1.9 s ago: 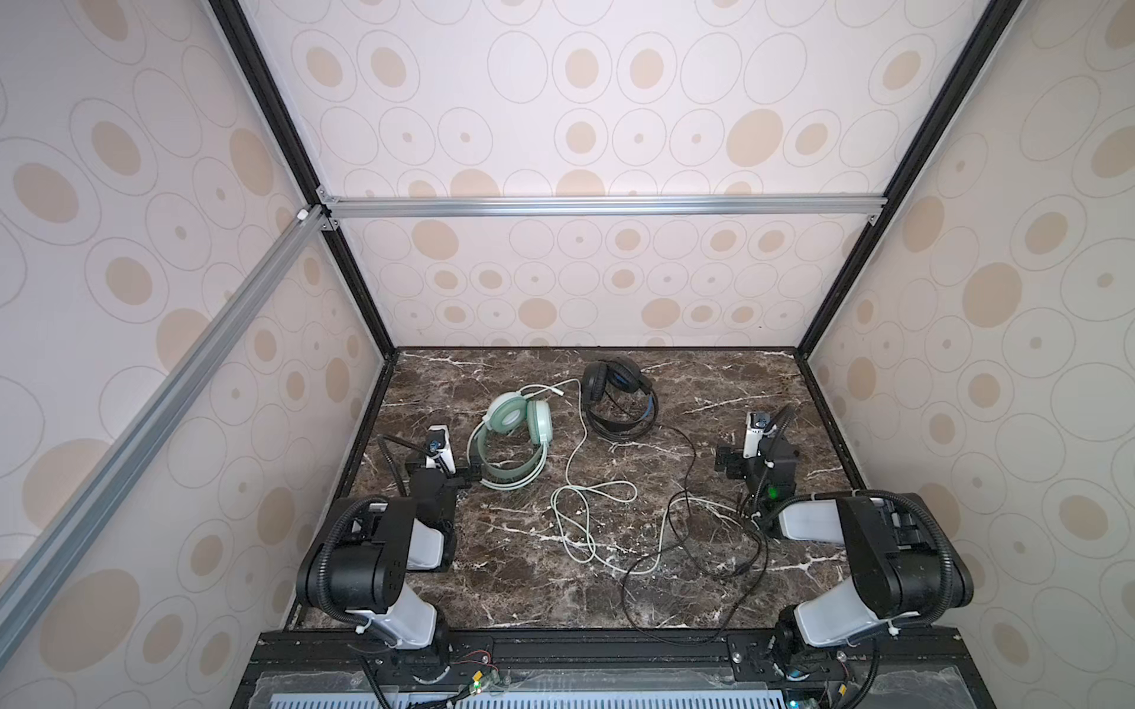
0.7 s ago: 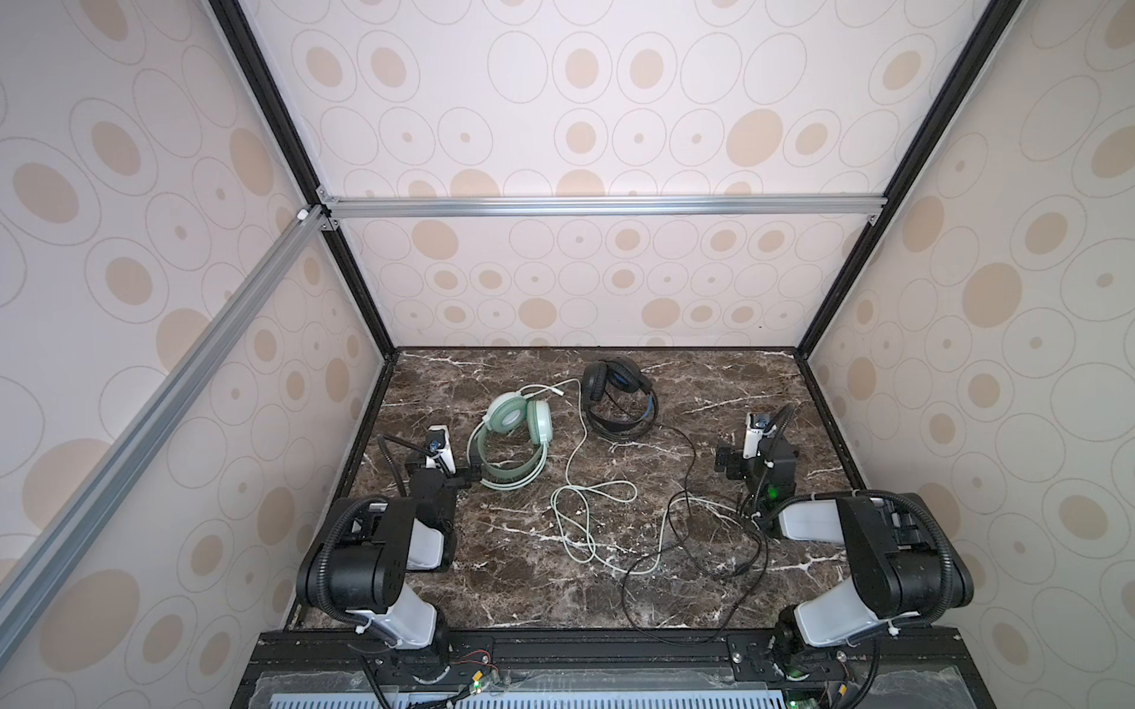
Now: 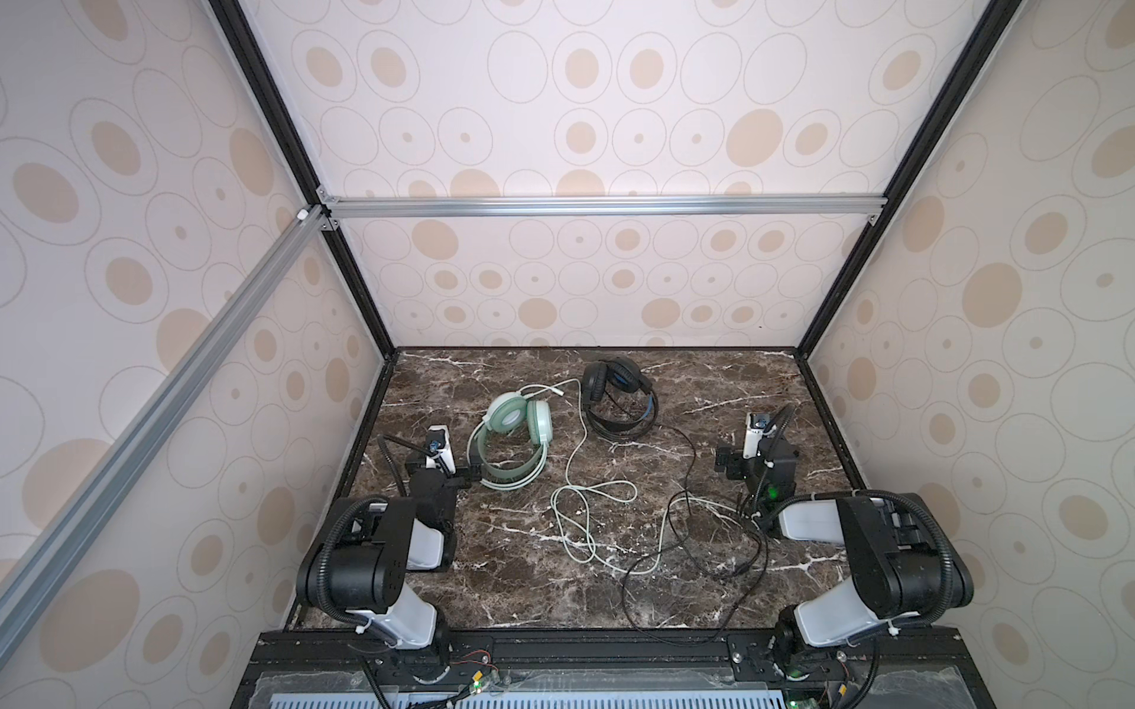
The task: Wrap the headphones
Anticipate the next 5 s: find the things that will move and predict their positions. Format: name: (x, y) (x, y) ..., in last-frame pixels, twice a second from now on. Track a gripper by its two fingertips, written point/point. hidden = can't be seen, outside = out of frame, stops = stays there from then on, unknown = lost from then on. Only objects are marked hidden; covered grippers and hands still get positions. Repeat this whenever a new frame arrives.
left gripper: (484, 477)/(479, 466) (484, 476)/(479, 465) (483, 471)/(478, 461) (482, 463)/(476, 451) (485, 455)/(478, 437) (491, 445)/(482, 420) (518, 450)/(504, 423) (516, 468)/(502, 446) (513, 474)/(503, 456) (505, 473)/(500, 460) (493, 458)/(490, 448)
right gripper: (715, 464)/(716, 452) (716, 464)/(718, 452) (718, 463)/(720, 449) (722, 459)/(724, 441) (718, 453)/(721, 429) (706, 443)/(708, 415) (672, 433)/(672, 402) (647, 434)/(647, 402) stops

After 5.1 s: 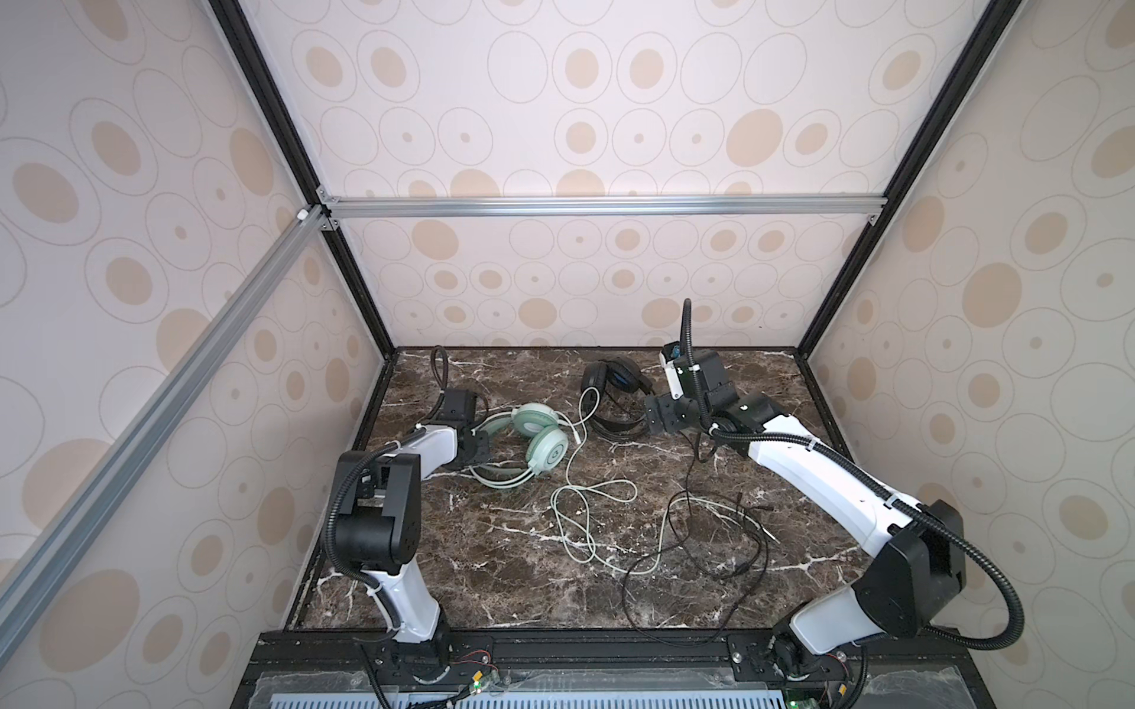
mint green wired headphones: (527, 443) (527, 441) (525, 441) (525, 441) (516, 408) (514, 390) (518, 381) (525, 371) (537, 359) (553, 345) (578, 339)
left gripper: (490, 454)/(488, 443) (493, 452)/(491, 441) (490, 452)/(488, 441) (490, 450)/(488, 440) (479, 404)/(477, 393) (475, 385)/(474, 374) (476, 376)/(475, 365) (478, 367)/(476, 356) (485, 354)/(483, 343) (496, 341)/(494, 331) (518, 331)/(516, 321)
right gripper: (645, 429)/(644, 397) (642, 420)/(640, 388) (635, 418)/(631, 388) (635, 422)/(631, 392) (621, 432)/(612, 413) (621, 440)/(614, 427) (609, 446)/(604, 436) stops

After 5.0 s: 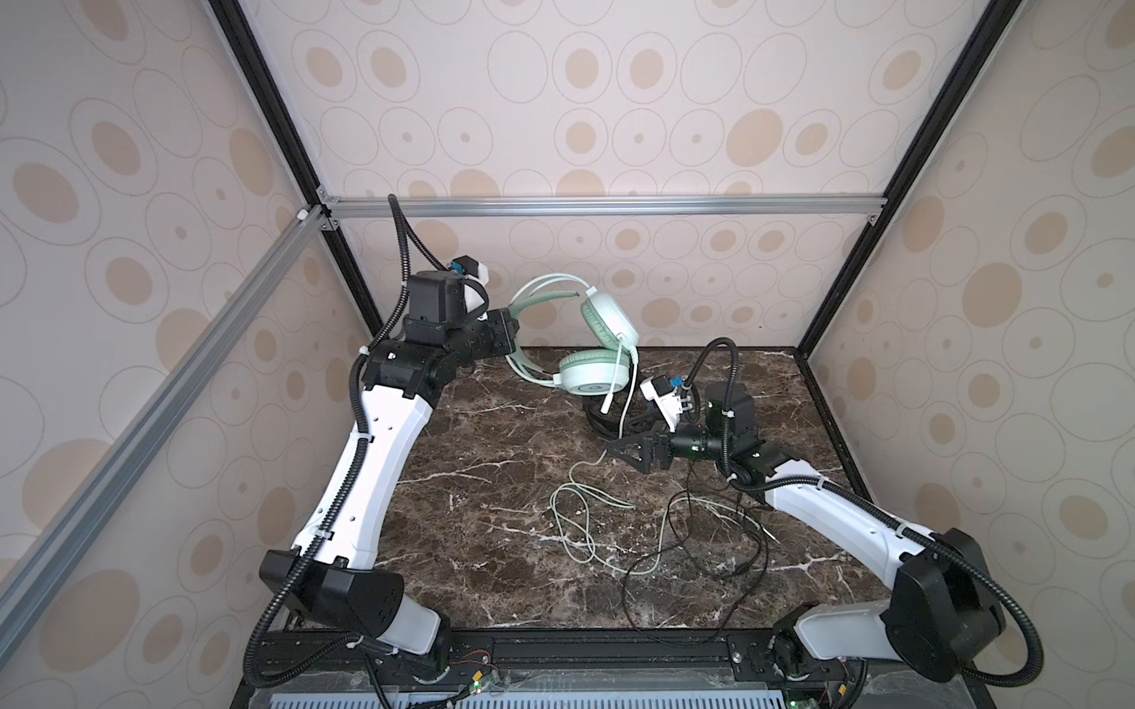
mint green wired headphones: (578, 339) (605, 319) (612, 316) (602, 316) (576, 325) (561, 345) (556, 360) (560, 383) (561, 415) (572, 435) (586, 442)
left gripper: (518, 331)/(516, 321) (537, 317)/(536, 307) (544, 316)/(543, 305) (541, 316)/(540, 305) (519, 328)/(517, 317) (507, 351)/(505, 341) (507, 371)/(505, 361) (514, 392)/(512, 382) (514, 411)/(513, 401) (522, 421)/(522, 410) (532, 423)/(532, 412)
right gripper: (607, 450)/(607, 443) (614, 456)/(614, 448) (612, 457)/(612, 450) (601, 448)/(601, 441) (624, 452)/(624, 444) (647, 473)/(646, 466) (646, 494)/(644, 487) (637, 503)/(634, 498) (644, 479)/(641, 473) (637, 435)/(633, 429) (636, 405)/(632, 399)

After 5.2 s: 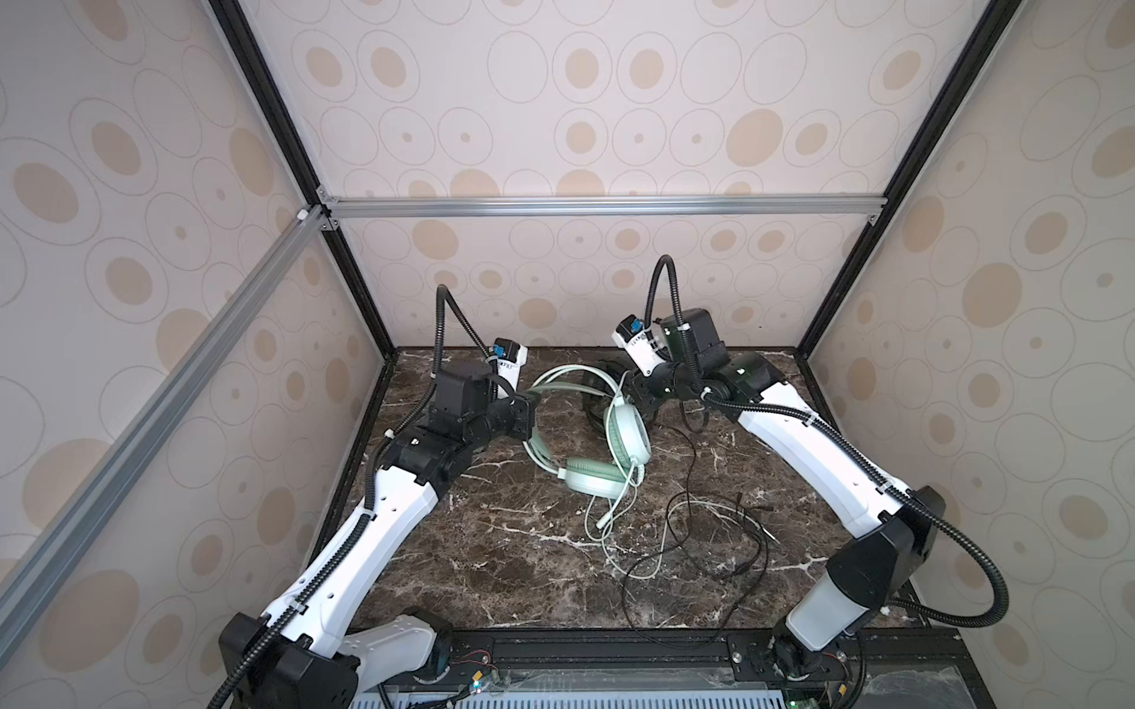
mint green wired headphones: (592, 440) (605, 418) (611, 388) (610, 354) (606, 334) (602, 326) (599, 318) stops
left gripper: (537, 420)/(537, 409) (548, 396)/(547, 385) (551, 370)/(549, 359) (547, 349)/(544, 338) (543, 339)/(539, 328) (540, 335)/(536, 325) stops
right gripper: (638, 399)/(635, 393) (636, 398)/(634, 391) (632, 409)/(631, 402) (620, 420)/(620, 413) (610, 428)/(610, 421) (604, 434)/(604, 427) (598, 441)/(598, 434) (598, 446)/(598, 439) (598, 441)/(598, 434) (594, 433)/(594, 426) (594, 443)/(593, 436)

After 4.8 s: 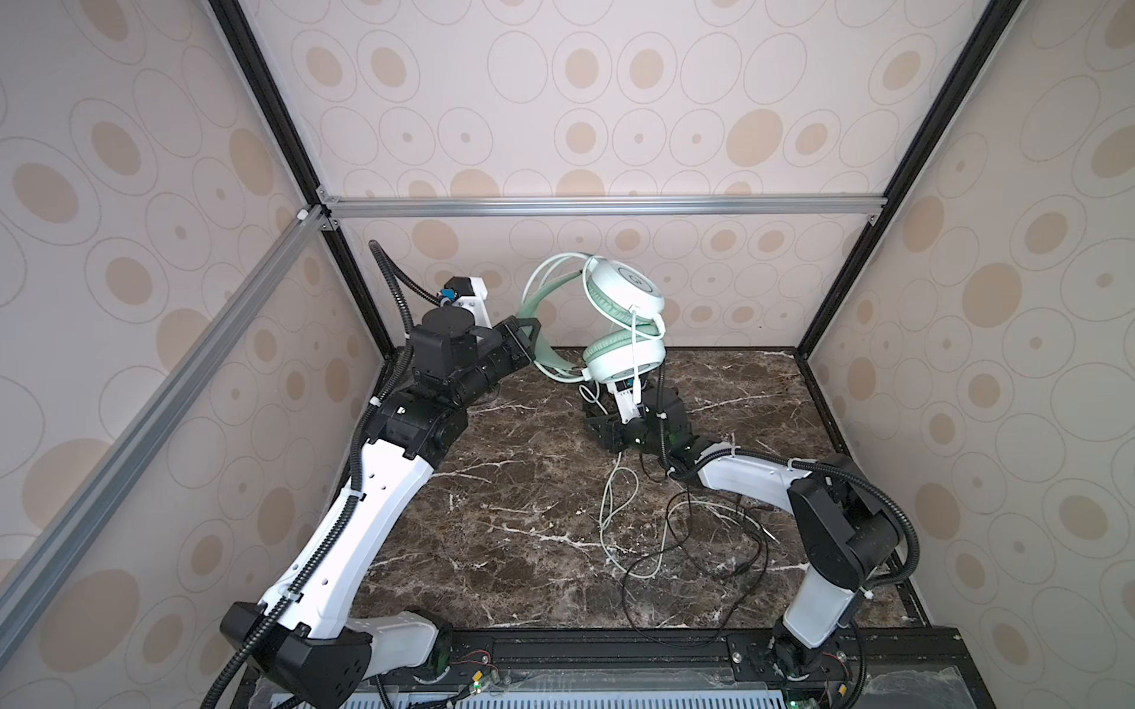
mint green wired headphones: (601, 319) (587, 314) (576, 322) (568, 339) (563, 375) (563, 403) (567, 426) (573, 441) (579, 449) (586, 440) (596, 425)
left gripper: (539, 333)/(536, 323) (527, 331)/(523, 321) (524, 341)/(520, 330) (523, 353)/(520, 343) (522, 375)/(520, 364) (526, 393)/(524, 382) (528, 411)/(526, 400) (531, 426)/(529, 416) (532, 433)/(530, 423) (533, 428)/(531, 417) (537, 412)/(535, 402)
right gripper: (592, 434)/(592, 427) (596, 457)/(594, 450) (591, 509)/(588, 503) (594, 501)/(590, 495) (591, 461)/(587, 455) (599, 441)/(595, 435) (603, 427)/(599, 422) (613, 410)/(610, 405) (639, 394)/(635, 389) (651, 391)/(648, 386) (646, 390)/(644, 384)

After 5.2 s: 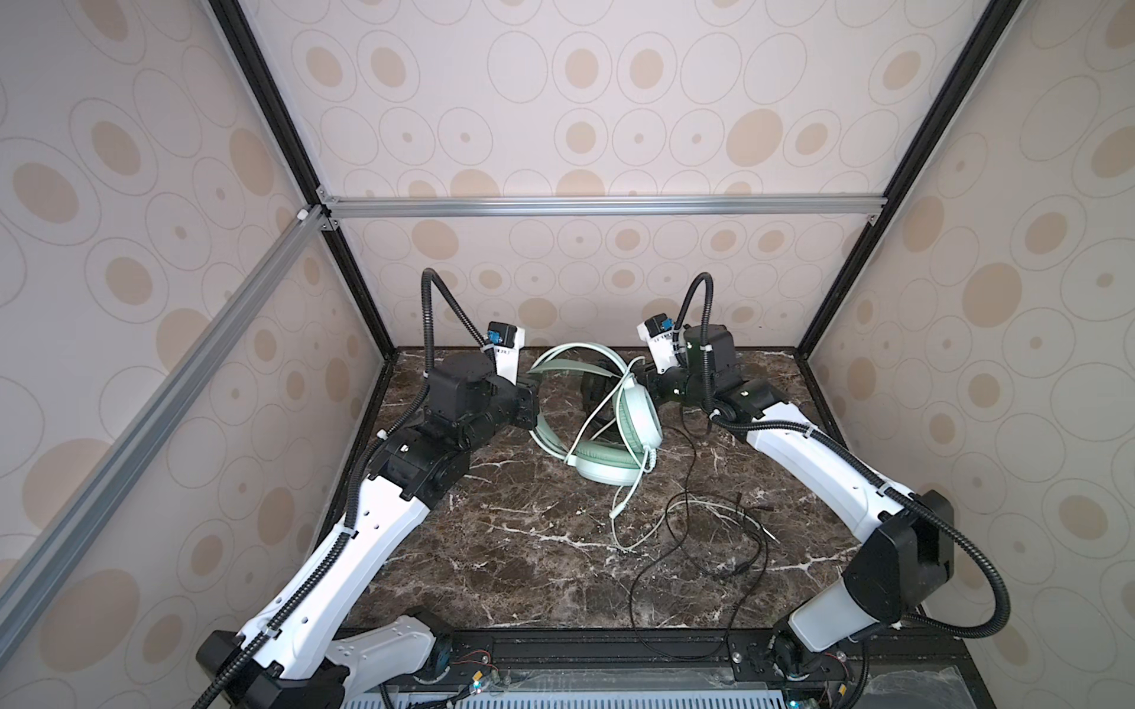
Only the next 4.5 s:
mint green wired headphones: (601, 420) (614, 392) (626, 363) (625, 343) (624, 323) (605, 310) (582, 298) (562, 321) (553, 351) (543, 361)
left gripper: (539, 406)/(537, 395) (548, 376)/(545, 365) (557, 346)/(553, 335) (554, 332)/(550, 321) (552, 318)/(547, 306) (540, 317)/(535, 305) (525, 319)/(521, 308) (512, 342)/(508, 331) (508, 364)/(505, 354) (500, 373)/(497, 362)
right gripper: (642, 388)/(640, 381) (627, 394)/(626, 387) (612, 401)/(612, 393) (592, 414)/(592, 407) (572, 428)/(572, 421) (571, 458)/(570, 452) (576, 493)/(573, 487) (585, 521)/(581, 515) (579, 506)/(576, 501) (584, 490)/(580, 485)

